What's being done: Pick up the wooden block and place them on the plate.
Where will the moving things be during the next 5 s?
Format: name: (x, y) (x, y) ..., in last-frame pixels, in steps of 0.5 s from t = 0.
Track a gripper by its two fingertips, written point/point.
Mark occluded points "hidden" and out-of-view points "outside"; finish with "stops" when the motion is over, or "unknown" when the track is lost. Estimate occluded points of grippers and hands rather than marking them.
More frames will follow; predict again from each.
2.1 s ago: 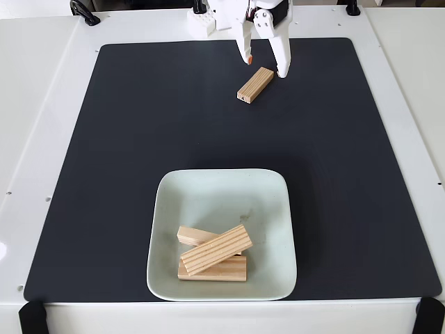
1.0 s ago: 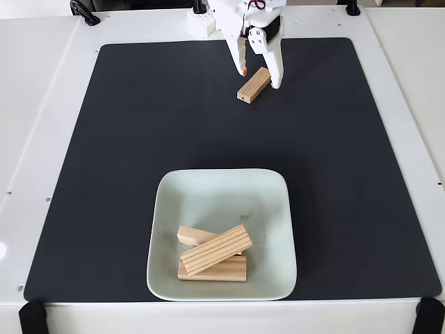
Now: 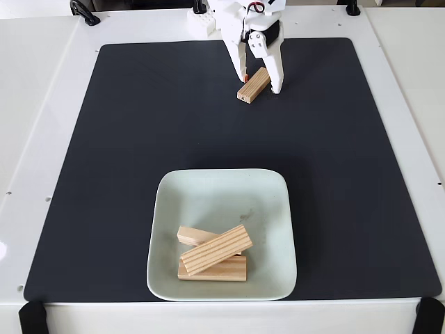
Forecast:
wooden block: (255, 85) (255, 85) (252, 83) (236, 114) (220, 146) (204, 177) (212, 184) (219, 191) (227, 198) (230, 219) (230, 219)
gripper: (247, 89)/(270, 99) (247, 91)/(269, 101) (247, 92)/(254, 95) (264, 91)/(273, 92) (260, 120)/(265, 121) (205, 171)/(205, 175) (213, 195)/(214, 200) (228, 195)/(229, 200) (228, 195)/(229, 200) (232, 185)/(234, 209) (246, 111)/(246, 111)

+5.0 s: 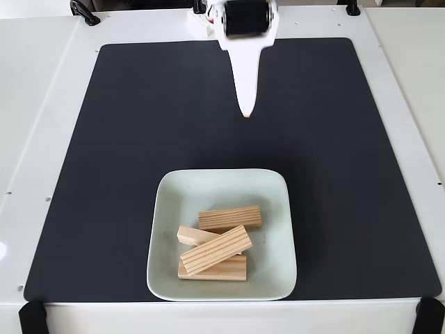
gripper: (246, 111)/(246, 111) (242, 14)/(242, 14) outside (240, 62)/(240, 62) (239, 75)/(239, 75) stops

